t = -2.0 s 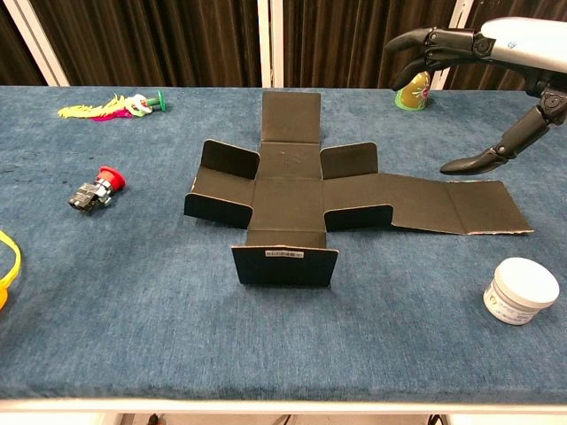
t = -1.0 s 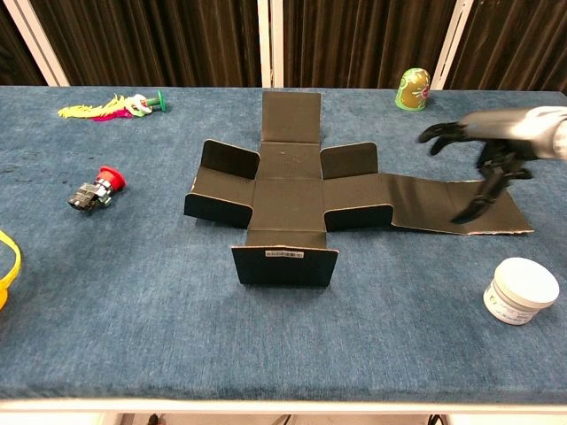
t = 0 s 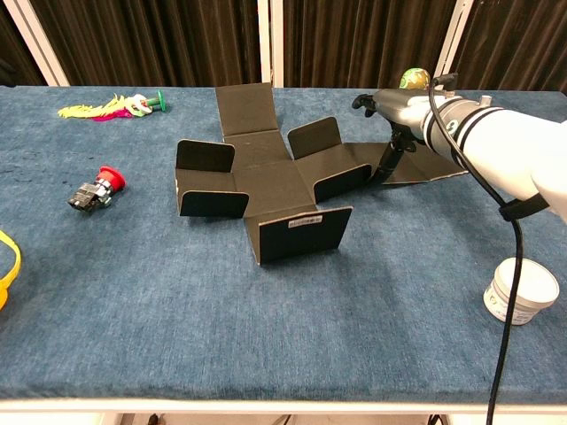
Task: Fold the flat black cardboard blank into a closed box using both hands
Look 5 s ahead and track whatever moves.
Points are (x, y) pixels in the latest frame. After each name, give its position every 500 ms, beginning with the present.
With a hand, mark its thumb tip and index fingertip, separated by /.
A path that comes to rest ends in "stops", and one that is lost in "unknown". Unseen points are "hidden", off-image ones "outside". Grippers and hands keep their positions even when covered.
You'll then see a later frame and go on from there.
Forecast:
left robot hand: outside outside outside outside outside (28, 186)/(62, 108) (118, 176)/(151, 84) (156, 192)/(190, 106) (191, 194)/(222, 100) (229, 191)/(246, 102) (241, 209)/(253, 127)
right robot hand: (370, 185)/(353, 106) (404, 184)/(372, 114) (392, 187)/(352, 127) (386, 195)/(347, 137) (384, 197)/(348, 144) (386, 183)/(353, 126) (394, 185)/(356, 126) (390, 182)/(351, 121) (380, 175)/(339, 114) (376, 159)/(322, 104) (371, 154)/(303, 104)

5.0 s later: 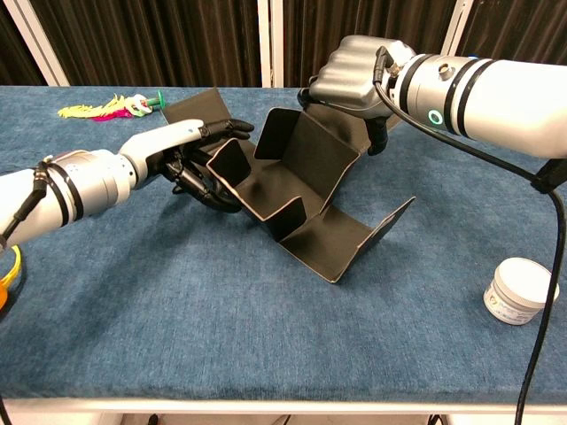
black cardboard box: (291, 179) (291, 180) (287, 176) (281, 168) (277, 168) (276, 166) (265, 166) (259, 169) (245, 151) (224, 117) (183, 63)
left robot hand: (241, 209)/(253, 127) (251, 212)/(254, 140) (252, 197)/(251, 130) (258, 200)/(241, 138) (268, 196)/(248, 143) (267, 201)/(248, 148) (250, 204)/(235, 145) (243, 206)/(229, 143) (229, 186)/(213, 128) (207, 140)/(183, 97) (167, 62)/(143, 53)
right robot hand: (371, 154)/(303, 104) (359, 149)/(278, 106) (351, 147)/(268, 106) (337, 139)/(252, 104) (324, 141)/(259, 106) (317, 135)/(219, 69) (322, 129)/(254, 65) (313, 137)/(261, 74) (299, 130)/(252, 66) outside outside

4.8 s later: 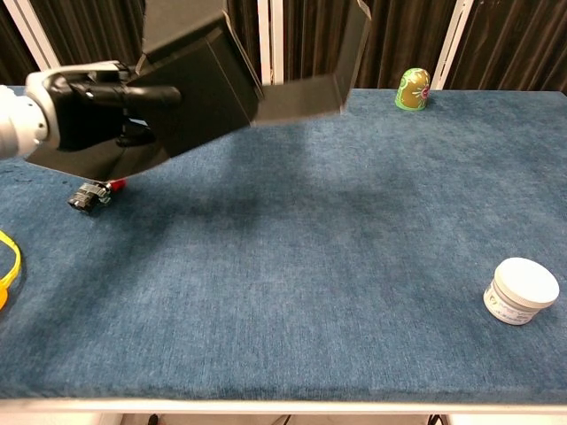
black cardboard box: (197, 78) (161, 40) (179, 51) (189, 79) (200, 123) (213, 170) (214, 181) (215, 183) (217, 183) (219, 182) (222, 182)
left robot hand: (180, 94)/(155, 71) (147, 15)/(124, 27) (165, 33)/(140, 42) (174, 85)/(154, 63) (188, 146)/(174, 99) (200, 205)/(195, 141) (202, 220)/(196, 154) (204, 220)/(196, 156) (208, 217)/(199, 157) (210, 216)/(201, 156) (211, 212)/(202, 156)
right robot hand: outside outside outside (266, 38)/(235, 0) (261, 104)/(224, 55) (263, 169)/(224, 122) (262, 188)/(220, 149) (262, 198)/(216, 161) (265, 205)/(219, 163) (268, 209)/(221, 163) (272, 213)/(223, 166)

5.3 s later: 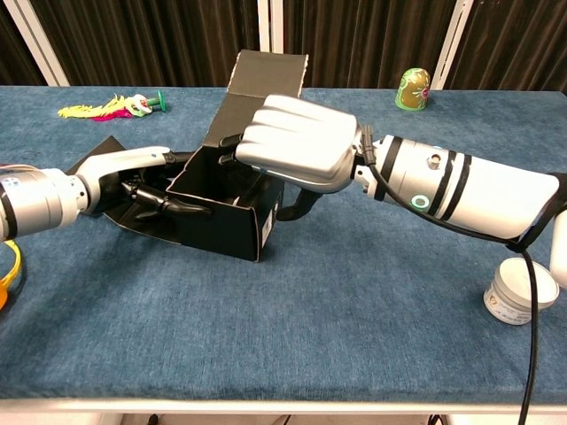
black cardboard box: (223, 182) (225, 177) (227, 175) (229, 176) (229, 175) (230, 173) (237, 172) (240, 173) (243, 172) (252, 168) (257, 168)
left robot hand: (211, 211)/(202, 157) (214, 209)/(204, 153) (215, 214)/(206, 151) (217, 216)/(206, 153) (216, 219)/(205, 153) (210, 222)/(202, 151) (209, 223)/(203, 155) (208, 224)/(203, 158) (210, 226)/(205, 161) (209, 226)/(210, 169) (202, 213)/(209, 153)
right robot hand: (276, 216)/(226, 168) (288, 212)/(239, 162) (296, 210)/(247, 159) (302, 231)/(250, 184) (301, 229)/(249, 186) (295, 222)/(247, 185) (294, 220)/(252, 187) (298, 220)/(255, 187) (302, 220)/(259, 187) (313, 208)/(251, 159) (335, 197)/(255, 114)

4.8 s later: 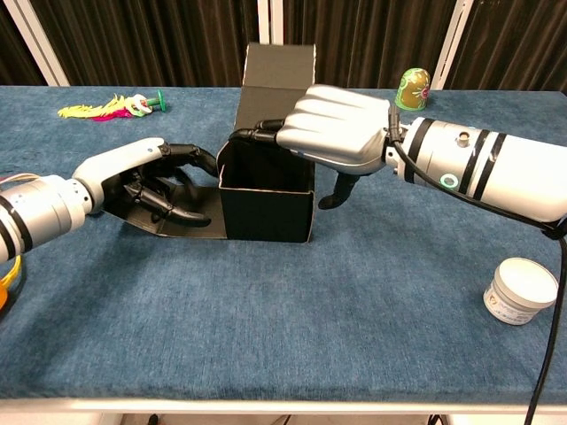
black cardboard box: (257, 169) (256, 167) (256, 167) (253, 167) (250, 166) (239, 156) (228, 106) (239, 63) (242, 93) (249, 114) (249, 126)
left robot hand: (211, 221)/(217, 174) (189, 201)/(197, 122) (165, 181)/(170, 96) (152, 171)/(157, 85) (147, 167)/(151, 83) (131, 149)/(135, 76) (115, 165)/(124, 110) (127, 183)/(136, 117) (156, 112)/(166, 42) (188, 132)/(189, 99) (196, 131)/(219, 72)
right robot hand: (319, 206)/(229, 139) (358, 183)/(292, 76) (326, 206)/(318, 124) (302, 211)/(321, 142) (284, 208)/(307, 139) (257, 198)/(287, 132) (242, 140)/(282, 92) (259, 94)/(300, 52) (261, 129)/(299, 74) (262, 156)/(294, 89) (260, 170)/(288, 103)

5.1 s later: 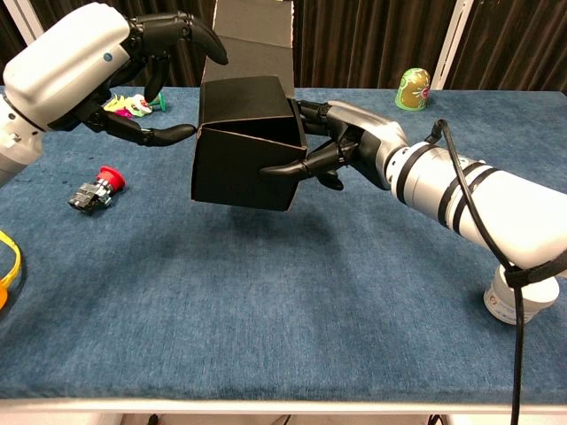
black cardboard box: (248, 128) (255, 135) (263, 160) (268, 172) (271, 172) (272, 171) (270, 171) (262, 165) (241, 144) (226, 156) (226, 162)
left robot hand: (197, 129)/(225, 63) (208, 149)/(240, 111) (218, 185)/(241, 155) (220, 217)/(241, 182) (218, 232)/(242, 196) (214, 241)/(243, 202) (211, 240)/(243, 203) (214, 222)/(239, 189) (180, 198)/(222, 135) (134, 175)/(167, 98) (123, 174)/(150, 80)
right robot hand: (260, 172)/(287, 105) (268, 184)/(290, 113) (279, 202)/(292, 131) (288, 214)/(296, 139) (295, 222)/(300, 144) (298, 228)/(300, 146) (295, 228)/(299, 145) (288, 224)/(291, 139) (263, 197)/(276, 120) (248, 209)/(258, 128) (254, 217)/(263, 135)

